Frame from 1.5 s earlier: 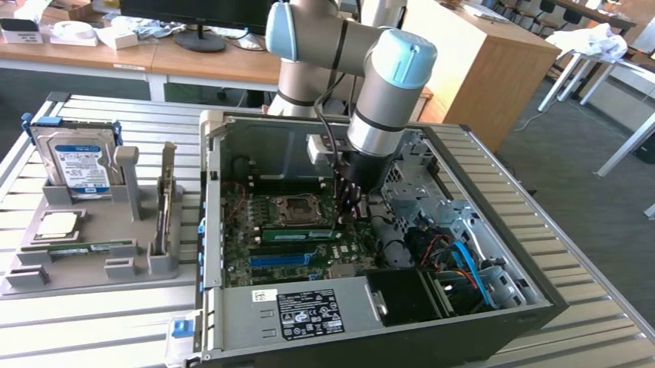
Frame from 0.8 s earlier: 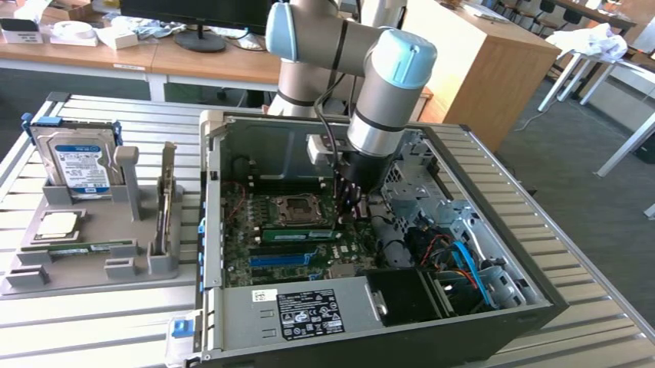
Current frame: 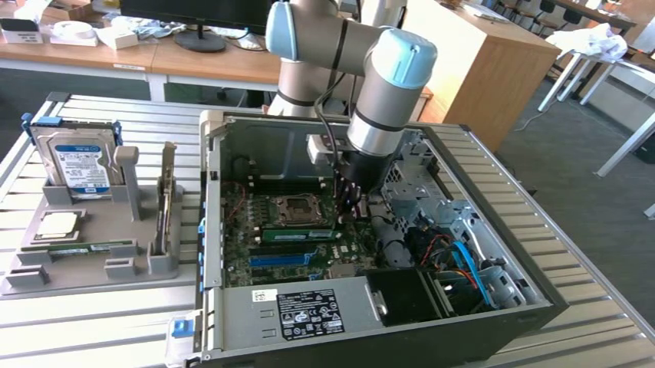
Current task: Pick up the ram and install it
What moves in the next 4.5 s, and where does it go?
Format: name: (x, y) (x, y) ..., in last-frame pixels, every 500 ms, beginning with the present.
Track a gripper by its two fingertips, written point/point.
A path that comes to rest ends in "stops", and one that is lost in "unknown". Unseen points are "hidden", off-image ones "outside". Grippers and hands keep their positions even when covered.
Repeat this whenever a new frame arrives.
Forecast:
gripper: (337, 227)/(337, 227) (338, 224)/(338, 224) (340, 220)/(340, 220) (341, 217)/(341, 217) (341, 215)/(341, 215) (341, 215)/(341, 215) (336, 215)/(336, 215) (330, 215)/(330, 215) (324, 215)/(324, 216) (316, 216)/(316, 216)

